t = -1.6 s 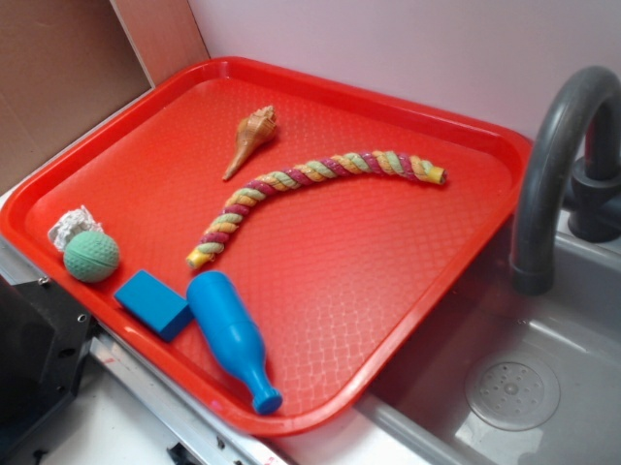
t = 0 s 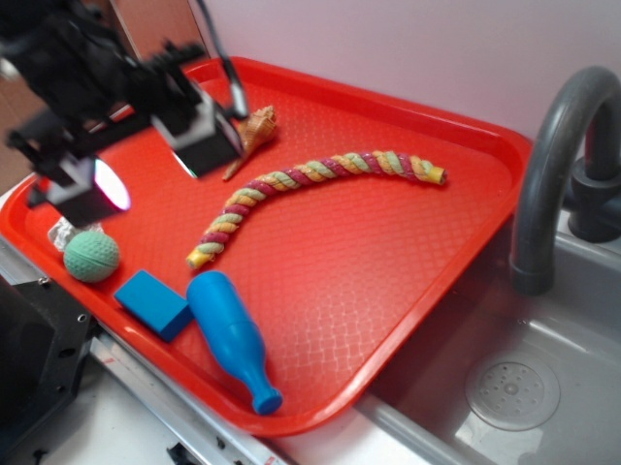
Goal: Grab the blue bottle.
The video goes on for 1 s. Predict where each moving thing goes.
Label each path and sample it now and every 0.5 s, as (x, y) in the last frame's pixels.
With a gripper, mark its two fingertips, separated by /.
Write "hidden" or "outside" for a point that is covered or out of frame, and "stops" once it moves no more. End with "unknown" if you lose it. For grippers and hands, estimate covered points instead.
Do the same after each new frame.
robot's right gripper: (135, 216)/(224, 176) (185, 303)/(274, 287) (182, 330)/(267, 323)

